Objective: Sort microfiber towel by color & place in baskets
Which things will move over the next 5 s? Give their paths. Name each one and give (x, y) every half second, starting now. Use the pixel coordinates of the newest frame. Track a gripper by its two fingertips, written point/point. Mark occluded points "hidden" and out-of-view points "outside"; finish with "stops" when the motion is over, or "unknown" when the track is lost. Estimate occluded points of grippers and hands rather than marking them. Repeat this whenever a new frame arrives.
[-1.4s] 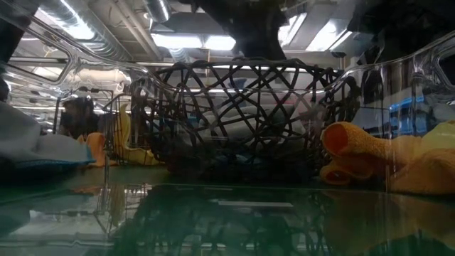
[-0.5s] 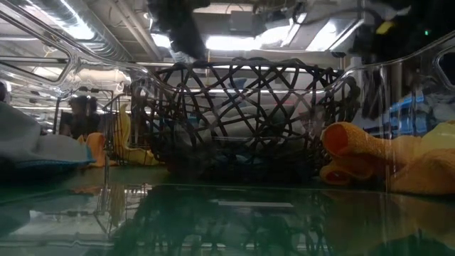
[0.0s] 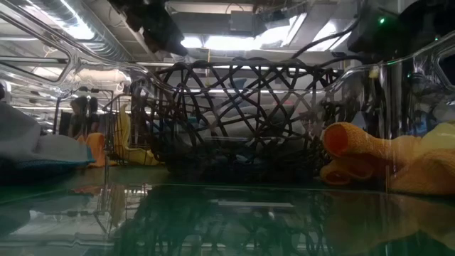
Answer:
orange microfiber towel: (364, 153) (365, 145) (366, 136) (358, 110) (310, 49) (290, 39) (310, 10) hidden hidden (266, 99) (228, 126)
right gripper: (366, 142)/(402, 142) (356, 115)/(383, 115) (346, 87)/(364, 87) (338, 65)/(348, 65) outside outside outside outside outside outside outside

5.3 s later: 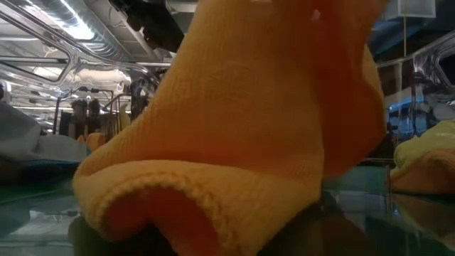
orange microfiber towel: (245, 128) (255, 131) (264, 133) (279, 137) (283, 140) (269, 143) (267, 146) stops
orange microfiber towel with tag: (92, 149) (92, 149) (92, 149) (92, 149) (92, 149) (92, 149) (92, 149) (92, 149) (86, 141) (81, 133) (82, 98)
left gripper: (179, 55)/(188, 50) (161, 46)/(177, 42) (143, 37)/(166, 33) (131, 33)/(158, 31) (127, 35)/(155, 36) (115, 45)/(137, 46) (83, 80)/(98, 82) (47, 139)/(64, 139) (61, 133)/(75, 133) (74, 128)/(85, 127) (100, 62)/(115, 63)
right gripper: outside outside outside outside outside (334, 26)/(373, 20) outside outside outside (359, 51)/(380, 53) (357, 56)/(375, 60)

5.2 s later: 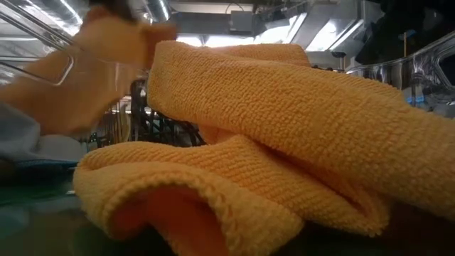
orange microfiber towel: (267, 146) (267, 146) (267, 146) (268, 155) (271, 165) (274, 173) stops
orange microfiber towel with tag: (84, 77) (160, 36) (128, 11) (150, 34) (166, 61) (168, 82) (160, 87) stops

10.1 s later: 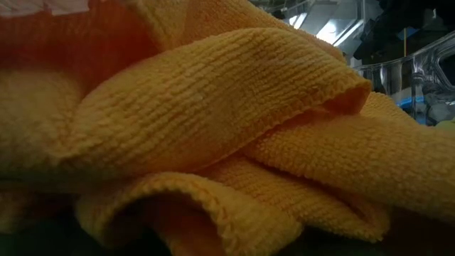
yellow microfiber towel: (431, 144) (431, 144) (431, 144) (431, 144) (431, 144) (431, 144) (431, 144) (431, 144) (433, 138) (396, 95) (349, 52)
right gripper: (353, 55)/(368, 61) (353, 55)/(368, 61) (353, 55)/(368, 61) (353, 55)/(368, 61) (395, 60)/(416, 60) (421, 104)/(446, 100) (425, 124)/(450, 122) (427, 134)/(449, 132) (433, 125)/(446, 122) (396, 55)/(407, 54) outside

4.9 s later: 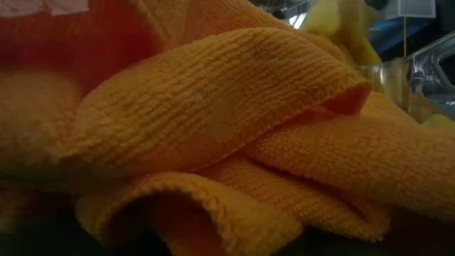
yellow microfiber towel: (359, 57) (310, 31) (281, 16) hidden hidden hidden hidden hidden hidden hidden hidden

